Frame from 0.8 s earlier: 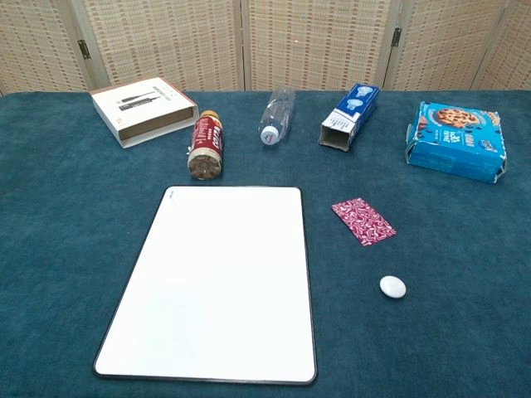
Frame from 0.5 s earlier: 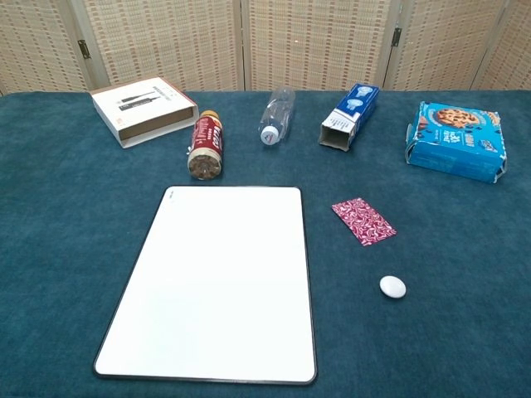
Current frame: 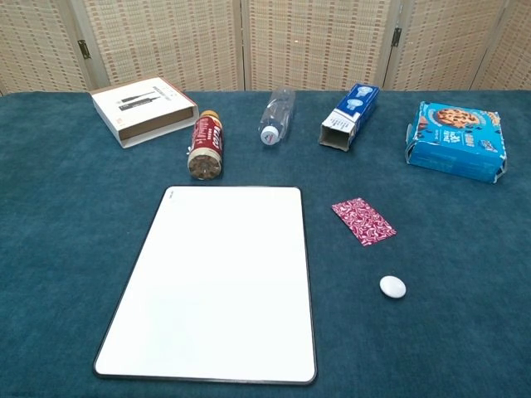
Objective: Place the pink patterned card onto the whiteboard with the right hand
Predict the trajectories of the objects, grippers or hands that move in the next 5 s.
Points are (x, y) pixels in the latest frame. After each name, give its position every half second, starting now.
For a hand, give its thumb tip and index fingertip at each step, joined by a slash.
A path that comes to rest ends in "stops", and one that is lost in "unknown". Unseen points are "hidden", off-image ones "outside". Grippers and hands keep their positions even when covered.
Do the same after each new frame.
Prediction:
pink patterned card: (363, 221) (363, 221) (363, 221) (363, 221) (363, 221) (361, 220) (360, 216) (334, 208) (290, 211) (254, 225) (255, 228)
right robot hand: outside (444, 217)/(395, 139) (412, 227)/(366, 158) (388, 238)/(344, 178) (387, 242)/(338, 185) (383, 241)/(332, 188) (377, 235)/(339, 201) (351, 228)/(311, 192) (310, 230)/(267, 190) (291, 235)/(238, 184) (362, 252)/(314, 208)

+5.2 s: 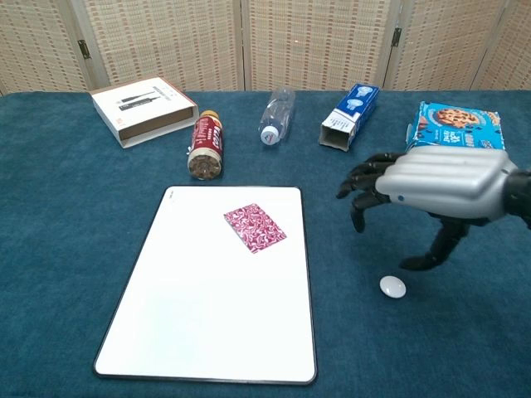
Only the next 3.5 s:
white round magnet: (392, 287) (392, 287) (389, 283) (387, 282) (355, 259) (289, 221) (256, 221) (258, 226)
right robot hand: (402, 265)/(360, 231) (414, 298)/(377, 266) (403, 293)/(377, 271) (398, 292)/(377, 273) (365, 267)/(346, 250) (297, 229)/(280, 211) (263, 226)/(242, 207) (267, 224)/(222, 192)

